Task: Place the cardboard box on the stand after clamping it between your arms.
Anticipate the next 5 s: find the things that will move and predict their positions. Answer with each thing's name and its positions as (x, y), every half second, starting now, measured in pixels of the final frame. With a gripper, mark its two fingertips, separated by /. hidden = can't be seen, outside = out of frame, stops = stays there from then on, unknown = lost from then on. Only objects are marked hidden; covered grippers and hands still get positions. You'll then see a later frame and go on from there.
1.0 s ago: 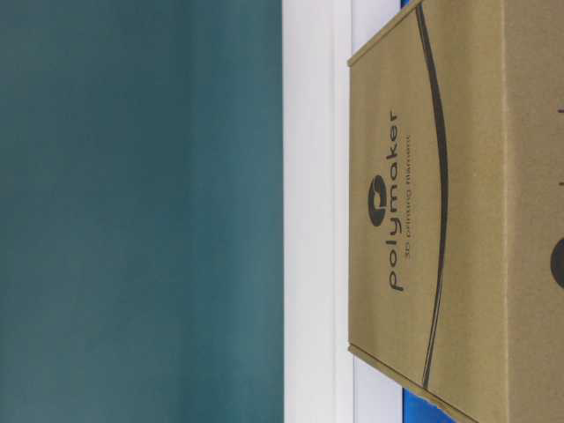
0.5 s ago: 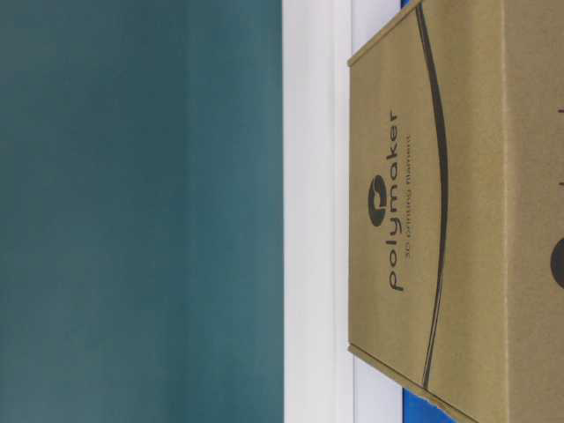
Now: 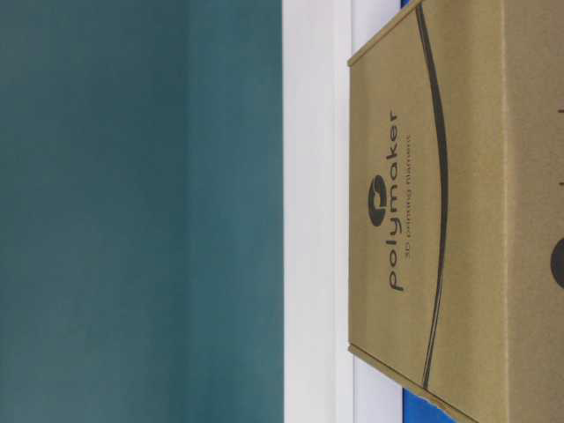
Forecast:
brown cardboard box: (474, 210) (474, 210) (474, 210) (474, 210) (474, 210) (474, 215) (474, 214) (442, 209) (282, 203) (223, 197) (228, 189)
left gripper: outside outside outside outside (458, 420)/(421, 411) (455, 401)/(418, 392) (452, 394)/(417, 384) (418, 391)/(382, 380) (253, 396)/(215, 384) (192, 393)/(154, 378) (196, 384)/(162, 365)
right gripper: outside outside outside outside outside (449, 18)/(418, 26) (449, 18)/(418, 26) (418, 15)/(386, 25) (260, 7)/(225, 20) (207, 8)/(172, 24) (220, 16)/(187, 34)

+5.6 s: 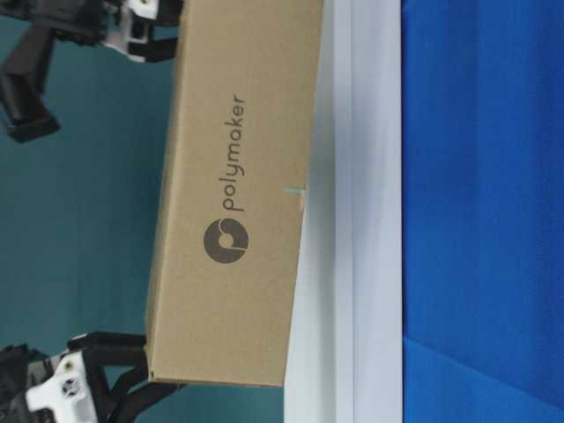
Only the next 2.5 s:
brown cardboard box: (234, 181) (229, 197) (237, 198) (250, 201) (271, 205) (280, 198)
left gripper: (201, 374)/(171, 349) (209, 358)/(186, 341) (227, 340)/(207, 326) (251, 336)/(231, 324) (265, 339)/(244, 328) (271, 330)/(250, 320)
right gripper: (236, 25)/(204, 46) (236, 31)/(202, 68) (234, 56)/(207, 83) (241, 70)/(218, 92) (266, 73)/(240, 97) (282, 69)/(255, 91)

